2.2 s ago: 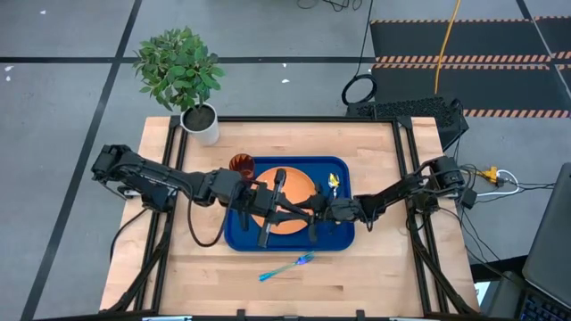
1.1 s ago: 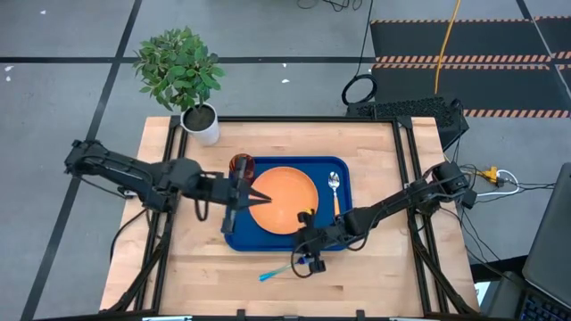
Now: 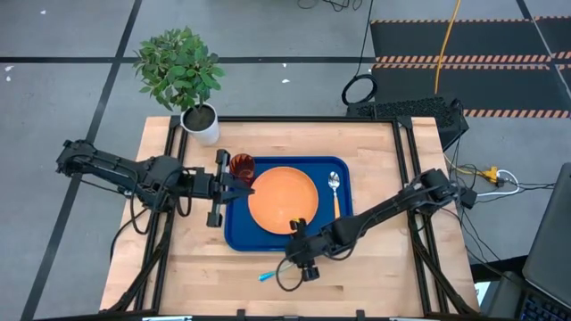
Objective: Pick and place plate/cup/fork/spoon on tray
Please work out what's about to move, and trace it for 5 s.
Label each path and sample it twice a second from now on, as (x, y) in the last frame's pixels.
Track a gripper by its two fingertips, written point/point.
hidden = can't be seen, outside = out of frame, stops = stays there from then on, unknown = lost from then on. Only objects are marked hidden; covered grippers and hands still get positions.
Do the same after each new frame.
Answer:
robot's right gripper: (288, 258)/(286, 248) (289, 259)/(287, 248) (281, 263)/(279, 251) (278, 257)/(277, 246) (286, 261)/(285, 249) (291, 273)/(289, 261) (294, 269)/(293, 259) (294, 277)/(291, 266) (288, 273)/(284, 263) (295, 270)/(291, 260) (296, 272)/(294, 268)

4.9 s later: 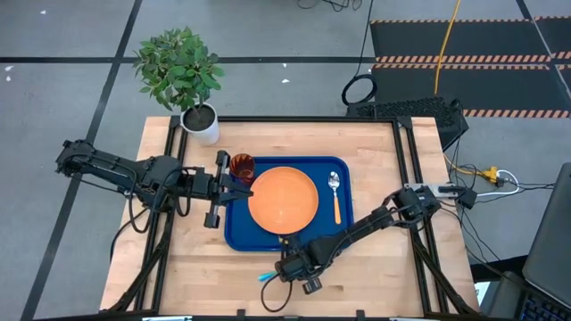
iridescent blue fork: (287, 267) (288, 276) (295, 276) (306, 258) (316, 237) (327, 216) (327, 207) (325, 202) stops
robot's left gripper: (253, 193)/(253, 195) (253, 193)/(253, 195) (253, 193)/(253, 195) (253, 193)/(253, 195) (253, 193)/(253, 194) (254, 192)/(253, 193) (258, 175)/(258, 177) stops
robot's right gripper: (296, 272)/(293, 265) (295, 272)/(295, 272) (299, 274)/(299, 274) (317, 256)/(317, 256) (326, 233)/(326, 233) (333, 208)/(333, 208) (329, 195)/(329, 195) (324, 194)/(324, 194) stops

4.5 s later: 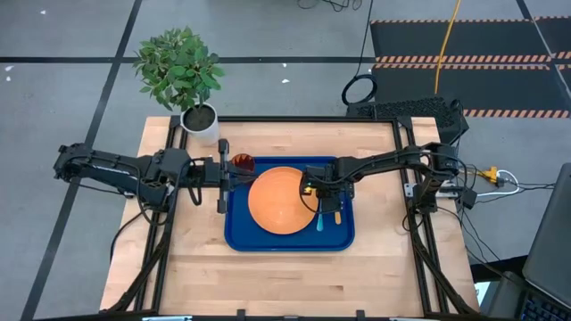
robot's right gripper: (320, 195)/(320, 195) (321, 195)/(320, 195) (322, 196)/(319, 196) (322, 196)/(320, 196) (321, 196)/(318, 195) (321, 193)/(319, 193) (320, 189)/(318, 189) (313, 170)/(311, 169) (308, 171)/(306, 170) (306, 179)/(304, 178) (306, 186)/(304, 186)

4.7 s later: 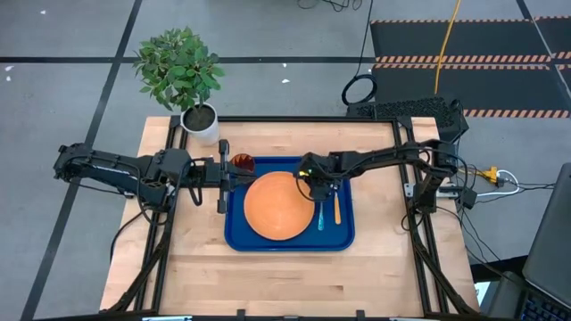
robot's right gripper: (306, 181)/(304, 181) (306, 187)/(304, 186) (307, 174)/(305, 173) (315, 172)/(314, 169) (327, 174)/(328, 171) (339, 181)/(339, 178) (307, 198)/(307, 195) (295, 205)/(294, 203) (298, 203)/(297, 200) (299, 193)/(298, 190) (303, 190)/(302, 187)

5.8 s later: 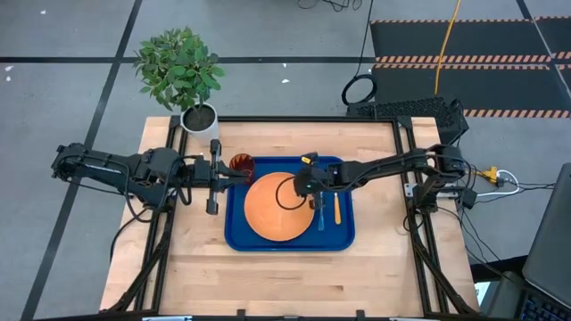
robot's left gripper: (250, 177)/(250, 178) (245, 186)/(245, 188) (221, 175)/(221, 176) (227, 177)/(227, 178) (228, 181)/(228, 182) (226, 188)/(226, 189) (217, 188)/(217, 189) (219, 189)/(219, 190) (221, 184)/(221, 185) stops
robot's right gripper: (301, 180)/(301, 178) (314, 167)/(314, 164) (346, 180)/(347, 177) (356, 191)/(356, 189) (353, 199)/(353, 197) (352, 197)/(352, 194) (353, 197)/(353, 194) (356, 195)/(356, 192) (358, 195)/(357, 192) (358, 189)/(358, 187) (356, 194)/(356, 191)

